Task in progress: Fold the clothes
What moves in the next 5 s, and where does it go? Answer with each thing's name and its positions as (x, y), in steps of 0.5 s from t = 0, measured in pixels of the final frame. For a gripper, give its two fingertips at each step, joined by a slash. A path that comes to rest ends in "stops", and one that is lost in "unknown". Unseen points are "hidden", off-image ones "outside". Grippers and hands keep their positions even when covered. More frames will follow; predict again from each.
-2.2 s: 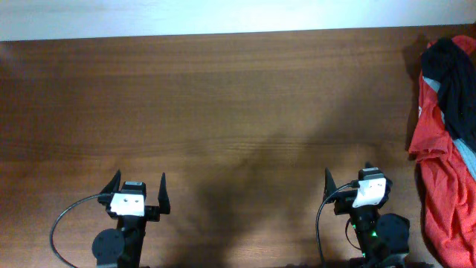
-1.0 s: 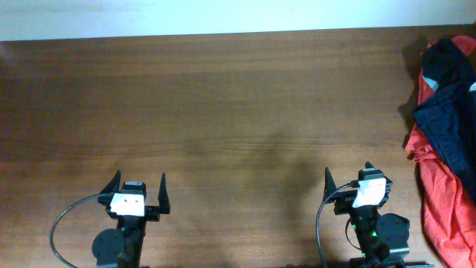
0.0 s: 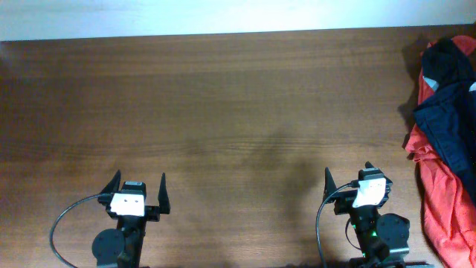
robot's left gripper: (120, 171)/(161, 173) (120, 171)/(161, 173) (120, 171)/(161, 173) (120, 171)/(161, 173) (120, 171)/(161, 173) (120, 171)/(161, 173) (120, 171)/(161, 173) (120, 171)/(161, 173) (124, 170)/(165, 174) (116, 154)/(161, 162) (112, 102)/(155, 106)
robot's right gripper: (327, 169)/(366, 164) (327, 169)/(366, 164) (327, 169)/(366, 164) (327, 169)/(366, 164) (327, 169)/(366, 164) (327, 169)/(366, 164) (327, 169)/(366, 164) (327, 169)/(366, 164) (324, 169)/(362, 162) (324, 167)/(362, 159) (323, 130)/(361, 128)

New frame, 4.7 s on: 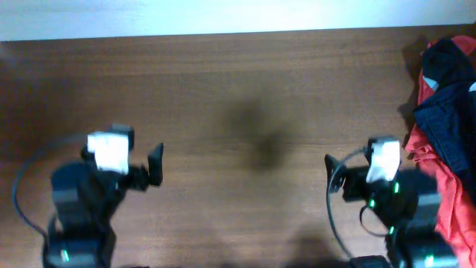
navy blue shorts: (455, 134) (455, 134) (455, 134) (455, 134) (455, 134) (452, 130) (402, 65) (348, 99) (294, 132) (261, 153) (259, 154)
robot's left gripper: (115, 137)/(159, 143) (114, 96)/(155, 99) (119, 101)/(159, 103) (119, 101)/(159, 103) (119, 101)/(159, 103) (119, 101)/(159, 103) (119, 101)/(159, 103) (119, 101)/(159, 103) (119, 101)/(159, 103) (119, 101)/(159, 103) (118, 93)/(158, 96)
robot's right gripper: (327, 157)/(365, 153) (335, 118)/(372, 123) (432, 80)/(462, 104) (470, 78)/outside outside outside outside (374, 29)/(375, 29) (311, 44)/(312, 44) (239, 97)/(262, 88) (295, 94)/(328, 92)

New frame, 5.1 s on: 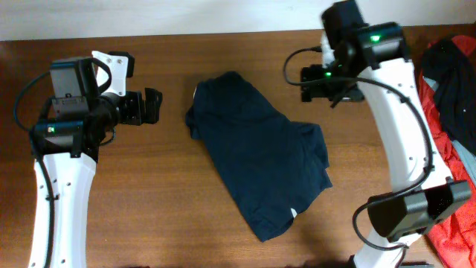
navy blue shorts: (259, 154) (259, 154) (259, 154) (261, 143) (264, 132) (266, 121) (281, 153) (286, 165) (286, 165) (288, 161) (283, 126)
robot's left gripper: (119, 92)/(159, 95) (123, 95)/(162, 98) (123, 95)/(162, 98) (122, 91)/(162, 94) (126, 87)/(164, 91) (138, 78)/(175, 87) (162, 84)/(195, 95) (208, 100)/(228, 116) (243, 113)/(250, 131) (247, 116)/(247, 116) (186, 77)/(186, 77)
robot's right gripper: (304, 97)/(337, 97) (298, 152)/(323, 150) (297, 152)/(307, 151) (315, 115)/(316, 115) (304, 97)/(304, 96) (278, 118)/(278, 118) (315, 111)/(315, 110) (317, 114)/(318, 114) (317, 114)/(318, 114) (318, 114)/(319, 113) (352, 95)/(353, 95)

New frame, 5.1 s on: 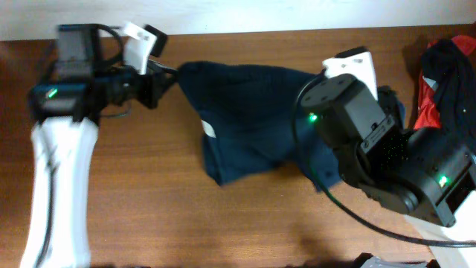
navy blue shorts: (283, 121) (242, 132) (210, 149) (205, 125) (205, 113) (205, 112) (206, 112) (217, 120) (247, 137) (253, 136) (253, 136)
robot's left gripper: (177, 73)/(177, 73) (131, 100)/(131, 100) (100, 105)/(100, 105) (128, 41)/(130, 42) (78, 62)/(121, 63) (94, 105)/(132, 104) (99, 108)/(137, 106) (101, 106)/(138, 104) (99, 106)/(140, 103) (99, 109)/(135, 106) (76, 143)/(120, 134)
robot's right gripper: (357, 94)/(358, 93) (362, 102)/(362, 102) (341, 118)/(341, 118) (290, 56)/(300, 54) (294, 95)/(317, 90) (241, 145)/(263, 134) (222, 155)/(243, 146) (254, 145)/(255, 145) (286, 116)/(298, 107) (311, 127)/(333, 122) (321, 129)/(347, 125)

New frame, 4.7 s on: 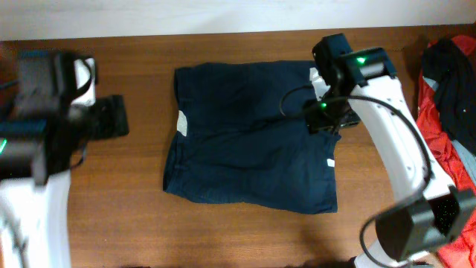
navy blue shorts: (253, 136) (253, 136) (253, 136) (252, 142) (250, 145) (249, 146) (249, 147) (249, 147) (242, 148) (238, 143) (236, 145)
robot's left gripper: (78, 116)/(121, 111) (114, 159)/(149, 152) (159, 179)/(181, 176) (177, 195)/(177, 195) (171, 191)/(171, 191) (164, 196)/(174, 196) (154, 198)/(179, 197) (167, 203)/(169, 203) (158, 213)/(158, 213) (147, 190)/(147, 190) (139, 194)/(147, 191)
robot's right gripper: (310, 130)/(332, 126) (333, 139)/(368, 137) (312, 172)/(342, 175) (313, 182)/(343, 188) (314, 205)/(342, 212) (309, 219)/(332, 227) (310, 218)/(325, 224) (321, 220)/(321, 220) (327, 212)/(327, 212) (329, 194)/(330, 194) (328, 188)/(338, 190)

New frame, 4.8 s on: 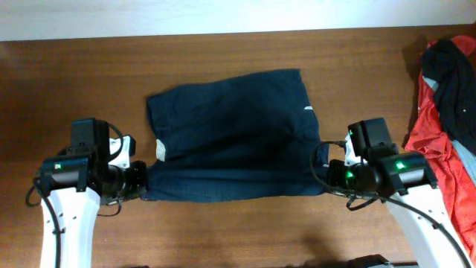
navy blue shorts: (235, 140) (238, 150) (240, 160) (240, 161) (240, 159) (238, 151) (230, 139) (226, 136) stops
robot's left gripper: (143, 186)/(143, 186) (136, 197)/(152, 191) (155, 220)/(166, 213) (157, 161)/(163, 159) (176, 124)/(179, 123) (188, 100)/(191, 100) (182, 81)/(191, 79) (150, 80)/(174, 78) (96, 119)/(126, 111) (124, 172)/(148, 164) (130, 188)/(150, 179)
robot's right gripper: (332, 184)/(333, 184) (322, 187)/(346, 192) (322, 196)/(327, 198) (300, 148)/(302, 148) (287, 119)/(288, 119) (288, 121)/(289, 121) (292, 135)/(300, 136) (311, 130)/(333, 133) (329, 168)/(355, 174) (321, 181)/(347, 184) (313, 191)/(338, 193)

